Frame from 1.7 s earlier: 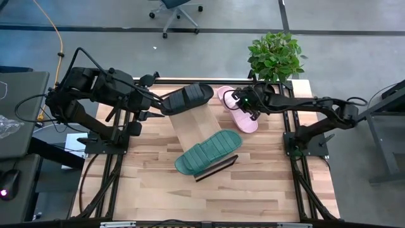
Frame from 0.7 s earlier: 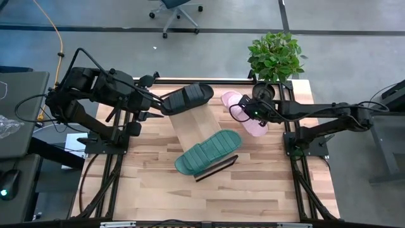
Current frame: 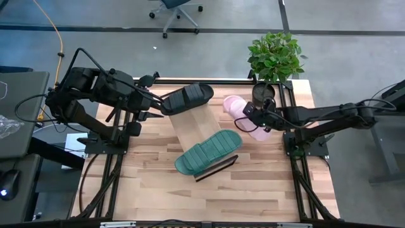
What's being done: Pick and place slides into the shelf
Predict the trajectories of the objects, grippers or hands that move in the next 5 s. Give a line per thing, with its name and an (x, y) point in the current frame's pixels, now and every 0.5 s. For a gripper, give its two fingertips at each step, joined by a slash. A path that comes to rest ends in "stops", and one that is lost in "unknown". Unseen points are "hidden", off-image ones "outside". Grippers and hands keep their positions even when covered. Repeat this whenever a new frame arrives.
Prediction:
pink slide sandal: (247, 118) (252, 125) (256, 131) (257, 131) (256, 128) (256, 127) stops
robot's right gripper: (246, 114)/(246, 114) (247, 120)/(247, 120) (254, 127)/(254, 127) (255, 126)/(255, 126) (254, 124)/(254, 124) (254, 122)/(254, 122) (251, 122)/(251, 122) (250, 122)/(251, 122) (249, 121)/(251, 123) (246, 120)/(249, 122) (253, 117)/(255, 118)

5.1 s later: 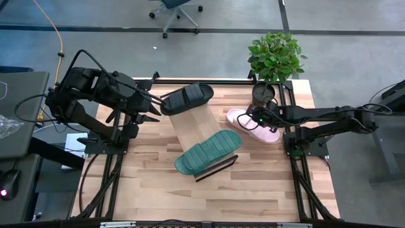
robot's right gripper: (252, 116)/(254, 118) (252, 117)/(254, 117) (251, 120)/(253, 120) (256, 122)/(258, 121) (261, 122)/(262, 121) (257, 120)/(259, 120) (250, 123)/(252, 123) (251, 121)/(253, 122) (250, 120)/(253, 122) (249, 118)/(251, 120) (245, 118)/(247, 121)

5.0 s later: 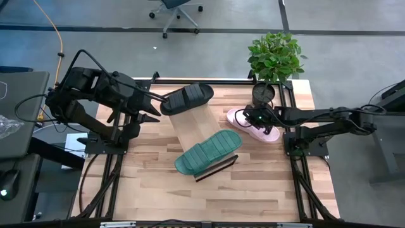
pink slide sandal: (253, 125) (253, 125) (253, 125) (253, 125) (253, 125) (252, 125) (252, 125) (251, 124) (253, 120) (253, 115) (255, 109)
robot's right gripper: (245, 118)/(247, 121) (245, 119)/(247, 121) (246, 116)/(248, 118) (246, 116)/(248, 117) (245, 117)/(246, 118) (245, 118)/(245, 118) (245, 118)/(245, 118) (244, 117)/(244, 117) (246, 113)/(246, 113) (248, 108)/(248, 108) (250, 104)/(250, 104)

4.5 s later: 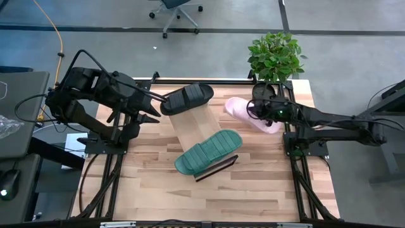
pink slide sandal: (253, 115) (255, 109) (257, 103) (260, 97) (261, 97) (254, 99) (248, 99) (243, 98) (235, 100) (224, 105) (215, 111)
robot's left gripper: (160, 117)/(159, 122) (160, 116)/(159, 120) (162, 114)/(162, 118) (168, 117)/(168, 121) (168, 117)/(168, 121) (167, 106)/(167, 110) (162, 104)/(162, 109) stops
robot's right gripper: (248, 108)/(248, 108) (250, 104)/(250, 104) (253, 98)/(253, 98) (262, 92)/(262, 92) (261, 89)/(261, 89) (249, 95)/(249, 95) (242, 95)/(242, 95) (238, 92)/(238, 92) (229, 99)/(229, 99) (217, 102)/(217, 102) (208, 108)/(208, 108)

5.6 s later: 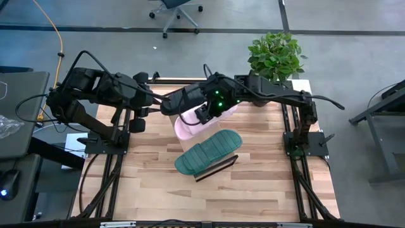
pink slide sandal: (206, 118) (204, 116) (201, 119) (199, 123) (198, 124) (197, 125) stops
robot's right gripper: (199, 117)/(199, 117) (197, 114)/(197, 114) (193, 118)/(193, 118) (191, 121)/(191, 121) (190, 122)/(190, 122) (189, 124)/(189, 124) (191, 126)/(191, 126) (187, 128)/(187, 128) stops

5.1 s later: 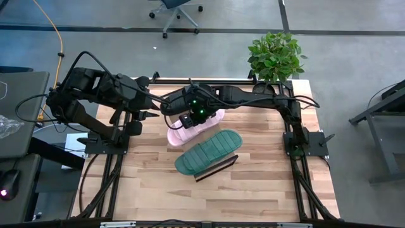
robot's right gripper: (187, 125)/(188, 125) (185, 125)/(187, 124) (185, 124)/(188, 123) (185, 123)/(188, 121) (195, 114)/(198, 112) (211, 111)/(214, 109) (218, 110)/(222, 108) (243, 95)/(247, 94) (229, 107)/(231, 108) (226, 110)/(227, 111) (217, 110)/(220, 112)

